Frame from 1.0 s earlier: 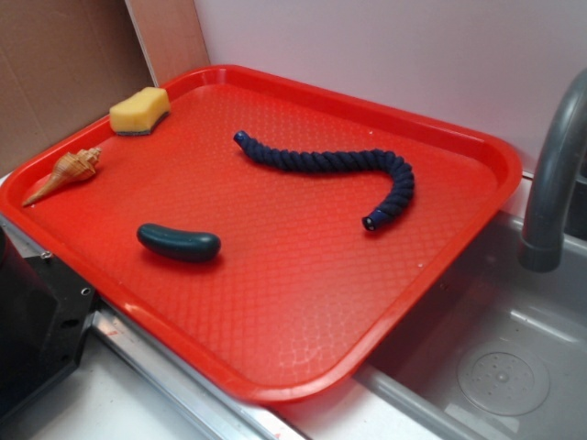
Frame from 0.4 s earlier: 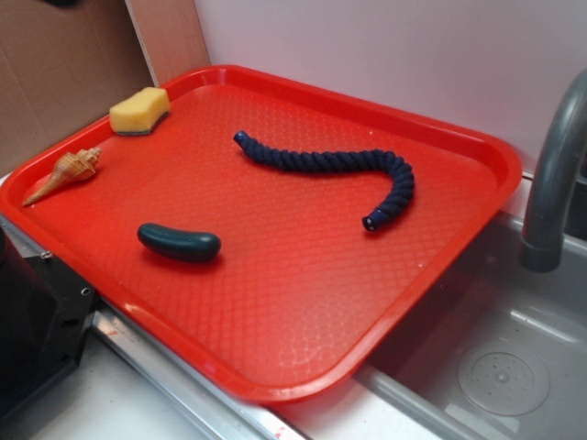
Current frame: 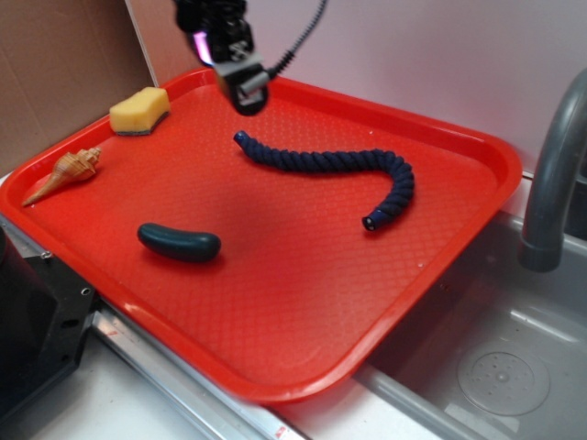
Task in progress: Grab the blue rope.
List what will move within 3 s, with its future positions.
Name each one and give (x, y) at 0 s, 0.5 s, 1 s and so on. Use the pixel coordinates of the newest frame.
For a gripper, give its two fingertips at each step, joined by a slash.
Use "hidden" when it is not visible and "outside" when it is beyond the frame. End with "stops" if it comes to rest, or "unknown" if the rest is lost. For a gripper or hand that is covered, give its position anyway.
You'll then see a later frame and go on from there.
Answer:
blue rope: (341, 162) (341, 162) (338, 165) (338, 167) (339, 171) (226, 106) (138, 44)
robot's right gripper: (224, 73)/(255, 105) (296, 129)/(315, 159) (305, 166)/(313, 204) (327, 170)/(334, 209) (330, 176)/(334, 195) (198, 108)/(209, 118) (123, 46)/(143, 53)

